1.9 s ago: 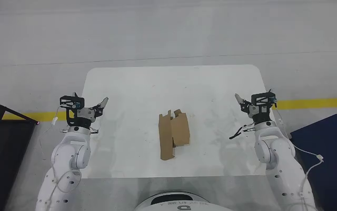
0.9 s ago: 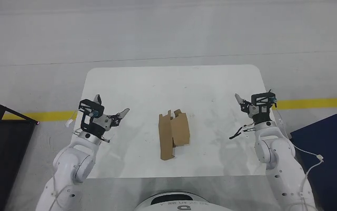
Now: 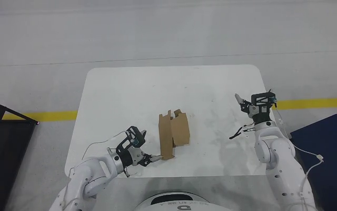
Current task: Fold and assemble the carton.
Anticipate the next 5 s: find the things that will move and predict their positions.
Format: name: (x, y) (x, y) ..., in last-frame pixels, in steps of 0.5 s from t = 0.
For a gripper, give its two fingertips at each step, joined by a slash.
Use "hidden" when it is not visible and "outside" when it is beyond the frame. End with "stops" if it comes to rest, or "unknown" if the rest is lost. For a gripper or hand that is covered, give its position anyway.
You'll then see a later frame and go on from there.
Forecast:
brown cardboard carton: (173, 132) (173, 132) (173, 132) (173, 132) (175, 130) (175, 126) (174, 124) (175, 124) (175, 121) stops
robot's left gripper: (144, 131)/(163, 158) (151, 133)/(167, 162) (153, 133)/(170, 162) (157, 131)/(180, 157) (154, 133)/(176, 155) (137, 120)/(163, 139) (146, 125)/(171, 146) (152, 124)/(163, 134) (154, 123)/(163, 132) (150, 116)/(160, 125) (153, 115)/(160, 124)

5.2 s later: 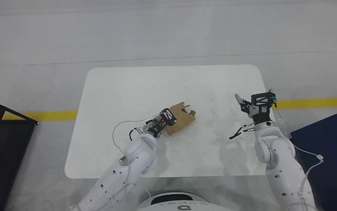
brown cardboard carton: (175, 120) (175, 116) (173, 117) (170, 126) (169, 134) (173, 135) (176, 136) (180, 138) stops
robot's left gripper: (155, 117)/(160, 122) (158, 119)/(159, 119) (156, 122)/(157, 122) (151, 126)/(152, 126) (150, 132)/(150, 132) (150, 131)/(151, 131) (156, 135)/(156, 135) (156, 134)/(156, 134) (162, 134)/(162, 135) stops
robot's right gripper: (233, 95)/(267, 90) (233, 95)/(267, 90) (233, 95)/(267, 90) (233, 95)/(267, 90) (233, 95)/(267, 90) (233, 95)/(267, 90) (233, 95)/(267, 90) (224, 100)/(254, 88) (212, 130)/(231, 100) (211, 132)/(229, 102) (201, 133)/(219, 101)

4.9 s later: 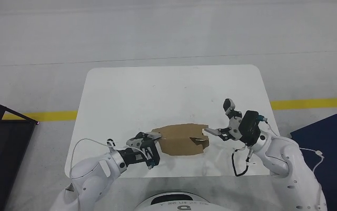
brown cardboard carton: (181, 139) (179, 142) (178, 142) (178, 139) (181, 142) (177, 144) (175, 144) (174, 143) (179, 144) (177, 143) (174, 139)
robot's left gripper: (160, 133)/(161, 133) (161, 132)/(162, 133) (162, 132)/(162, 133) (159, 128)/(159, 128) (162, 131)/(162, 131) (164, 133)/(164, 133) (166, 133)/(166, 134) (167, 134)/(167, 134) (168, 135)/(168, 135) (164, 132)/(164, 132) (161, 128)/(162, 129)
robot's right gripper: (204, 131)/(222, 100) (193, 141)/(208, 107) (194, 147)/(206, 112) (201, 141)/(216, 107) (203, 140)/(220, 105) (192, 148)/(205, 110) (191, 156)/(199, 117) (188, 155)/(195, 117) (185, 149)/(189, 122) (195, 146)/(209, 108) (212, 133)/(225, 102)

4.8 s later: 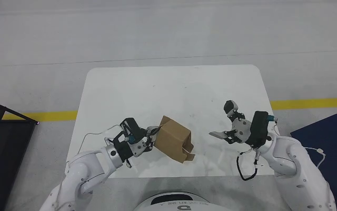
brown cardboard carton: (174, 139) (173, 138) (169, 128) (169, 129) (167, 128) (166, 127) (165, 126) (168, 128) (168, 129) (168, 127) (168, 125)
robot's left gripper: (161, 128)/(162, 129) (161, 128)/(161, 128) (155, 123)/(155, 123) (156, 128)/(156, 128) (154, 125)/(154, 125) (153, 124)/(154, 125) (152, 124)/(153, 124) (155, 125)/(156, 125) stops
robot's right gripper: (209, 135)/(224, 102) (212, 132)/(225, 101) (212, 130)/(226, 100) (202, 125)/(219, 95) (189, 138)/(203, 105) (183, 146)/(195, 112) (188, 140)/(202, 106) (185, 135)/(201, 100) (180, 136)/(195, 103) (180, 135)/(196, 101) (198, 128)/(216, 102)

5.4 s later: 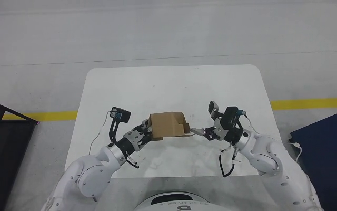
brown cardboard carton: (168, 125) (167, 125) (167, 124) (170, 127) (174, 131) (178, 135) (179, 136) (178, 136) (178, 135) (178, 133) (178, 131)
robot's left gripper: (156, 123)/(157, 123) (159, 124)/(160, 124) (158, 122)/(159, 123) (156, 121)/(156, 121) (164, 128)/(164, 128) (167, 130)/(167, 130) (168, 129)/(168, 129) (167, 129)/(167, 129) (167, 130)/(168, 130) (167, 129)/(168, 129) (167, 125)/(167, 126)
robot's right gripper: (189, 132)/(207, 104) (184, 135)/(200, 106) (185, 132)/(202, 103) (203, 145)/(211, 107) (192, 154)/(197, 114) (190, 159)/(191, 118) (191, 160)/(191, 119) (189, 158)/(189, 121) (188, 153)/(188, 123) (192, 151)/(194, 114) (196, 137)/(205, 101)

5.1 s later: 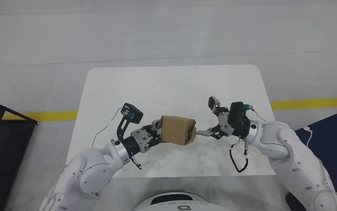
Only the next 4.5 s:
brown cardboard carton: (177, 130) (177, 130) (177, 130) (176, 130) (176, 128) (176, 128) (175, 127) (174, 127) (172, 126) (159, 121)
robot's left gripper: (167, 125)/(167, 125) (166, 124)/(166, 124) (167, 125)/(167, 125) (167, 125)/(167, 125) (166, 122)/(166, 122) (167, 122)/(167, 123) (165, 122)/(166, 122) (164, 121)/(165, 122) (165, 122)/(165, 122) (147, 117)/(148, 117)
robot's right gripper: (195, 135)/(206, 100) (187, 138)/(199, 103) (185, 135)/(197, 102) (184, 134)/(197, 101) (192, 129)/(207, 98) (186, 134)/(200, 102) (191, 129)/(206, 98) (187, 138)/(201, 104) (183, 135)/(198, 102) (211, 115)/(233, 91)

